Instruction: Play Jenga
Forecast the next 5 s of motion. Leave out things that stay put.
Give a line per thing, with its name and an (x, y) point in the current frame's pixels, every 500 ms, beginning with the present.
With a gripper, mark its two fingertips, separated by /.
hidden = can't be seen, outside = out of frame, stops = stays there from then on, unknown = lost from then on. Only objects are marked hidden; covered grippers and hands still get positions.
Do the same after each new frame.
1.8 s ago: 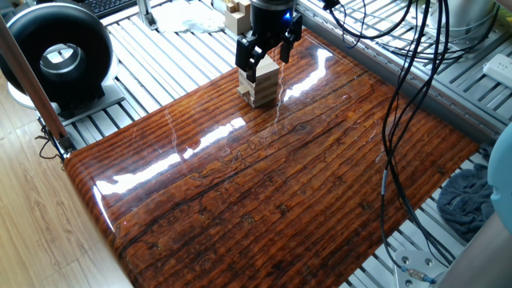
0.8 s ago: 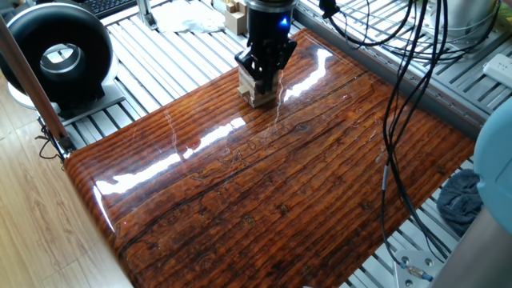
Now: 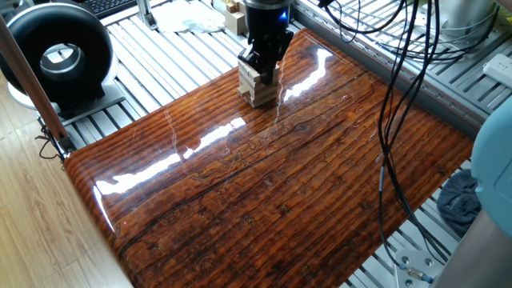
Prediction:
gripper: (266, 82)/(266, 82) (267, 82)/(267, 82) (254, 83)/(255, 82) (252, 77)/(252, 76) (249, 60)/(250, 59) (238, 62)/(238, 57) (238, 73)/(235, 64) (237, 81)/(229, 70) (237, 87)/(229, 76) (241, 90)/(233, 80) (259, 88)/(251, 78)

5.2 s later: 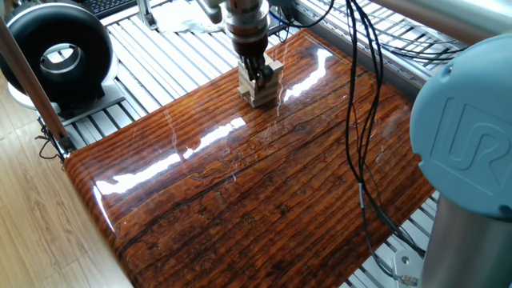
gripper: (261, 88)/(253, 79) (247, 88)/(241, 79) (239, 88)/(233, 77) (238, 90)/(230, 78) (239, 91)/(230, 81) (243, 93)/(233, 82) (245, 95)/(236, 85) (245, 96)/(236, 86) stops

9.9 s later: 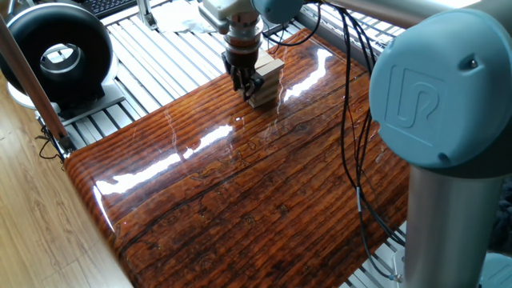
gripper: (246, 99)/(237, 89) (243, 99)/(234, 89) (240, 99)/(231, 89) (235, 101)/(228, 91) (228, 98)/(227, 96) (225, 94)/(225, 94) (224, 96)/(224, 95) (225, 96)/(225, 96) (225, 96)/(225, 95) stops

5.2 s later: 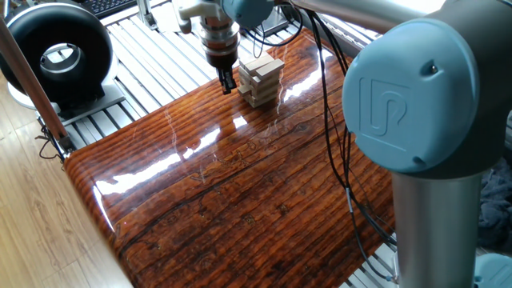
gripper: (226, 92)/(226, 92) (226, 90)/(226, 90) (223, 90)/(223, 90) (219, 92)/(218, 89) (218, 97)/(215, 92) (220, 102)/(214, 93) (221, 104)/(214, 95) (226, 107)/(219, 98) (230, 106)/(222, 98) (235, 105)/(226, 96) (241, 108)/(231, 99)

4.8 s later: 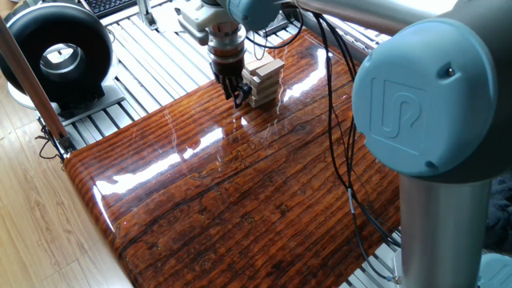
gripper: (237, 106)/(228, 98) (243, 108)/(233, 99) (243, 107)/(232, 98) (242, 105)/(230, 94) (244, 104)/(232, 94) (246, 104)/(233, 93) stops

